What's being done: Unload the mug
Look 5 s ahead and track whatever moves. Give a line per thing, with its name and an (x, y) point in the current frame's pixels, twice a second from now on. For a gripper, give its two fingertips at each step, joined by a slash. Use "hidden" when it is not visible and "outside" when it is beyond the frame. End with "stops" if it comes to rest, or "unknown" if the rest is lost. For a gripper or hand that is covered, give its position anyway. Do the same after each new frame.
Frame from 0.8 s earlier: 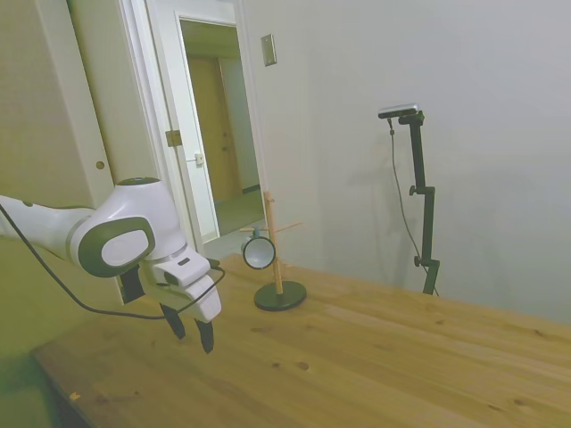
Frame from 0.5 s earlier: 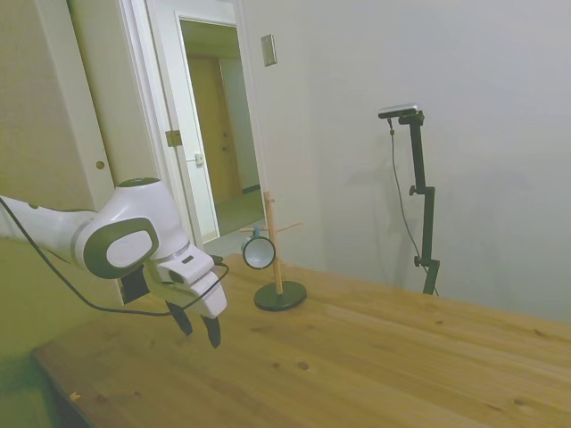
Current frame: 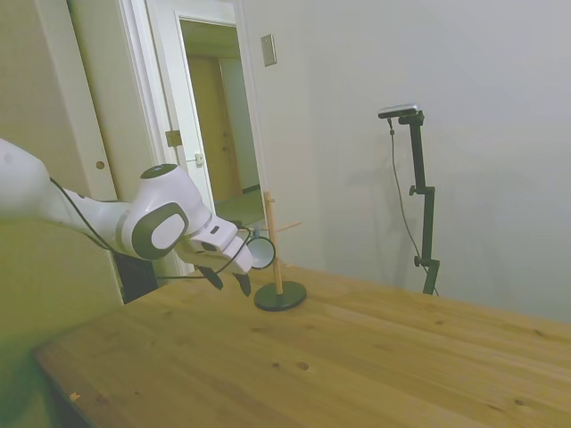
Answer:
blue enamel mug: (258, 251) (258, 251) (258, 251) (256, 251) (252, 250) (248, 248) (244, 244) (236, 246) (217, 265) (222, 296) (276, 325)
gripper: (248, 290)/(222, 284) (253, 264)/(228, 259) (255, 256)/(230, 252) (251, 255)/(227, 251) (244, 255)/(228, 252) (236, 252)/(230, 251) (233, 250)/(233, 250) (225, 240)/(225, 240) (198, 248)/(198, 248) (208, 286)/(207, 286) (259, 311)/(259, 311)

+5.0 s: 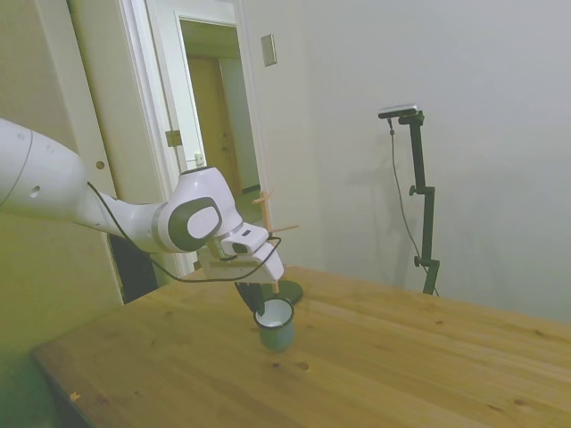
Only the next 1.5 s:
blue enamel mug: (276, 325) (283, 334) (285, 340) (285, 341)
gripper: (259, 311)/(259, 311) (269, 322)/(269, 322) (269, 327)/(268, 327) (276, 321)/(266, 320)

